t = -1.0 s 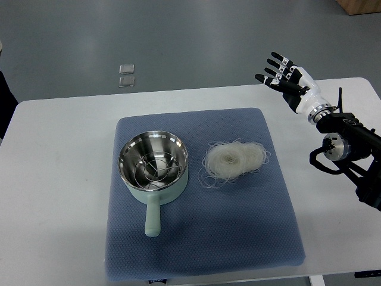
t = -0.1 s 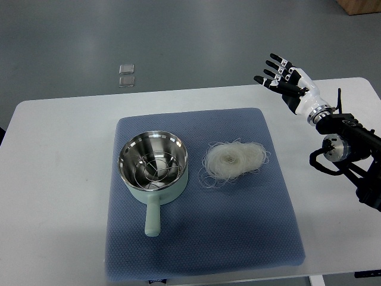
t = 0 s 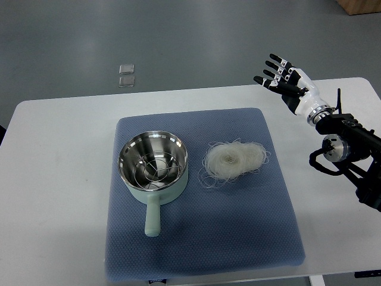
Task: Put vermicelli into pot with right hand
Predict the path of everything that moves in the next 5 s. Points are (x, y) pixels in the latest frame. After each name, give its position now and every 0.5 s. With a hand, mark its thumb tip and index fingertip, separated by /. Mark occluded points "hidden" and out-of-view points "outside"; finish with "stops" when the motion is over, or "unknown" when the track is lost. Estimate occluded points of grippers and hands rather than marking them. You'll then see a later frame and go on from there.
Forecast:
white vermicelli bundle: (234, 160) (234, 160) (234, 160) (234, 160) (234, 160) (234, 160) (234, 160) (233, 161) (230, 151) (204, 122) (147, 140)
right robot hand: (254, 78)/(270, 55) (248, 85)/(260, 56) (242, 91)/(249, 57) (237, 101)/(239, 63) (240, 126)/(229, 91) (243, 151)/(219, 119) (246, 172)/(215, 143) (239, 174)/(213, 147) (229, 161)/(217, 134) (201, 131)/(190, 100) (147, 148)/(131, 115)

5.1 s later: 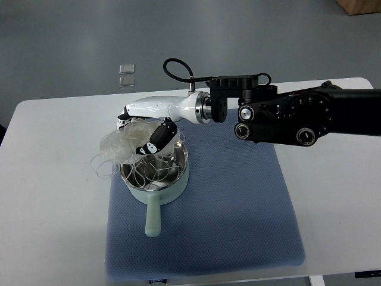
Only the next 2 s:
white vermicelli bundle: (136, 144) (144, 159) (146, 164) stops
right robot hand: (136, 151)/(119, 118) (152, 166)/(123, 139) (168, 143)/(135, 108) (198, 112)/(184, 80) (231, 81)/(241, 56)

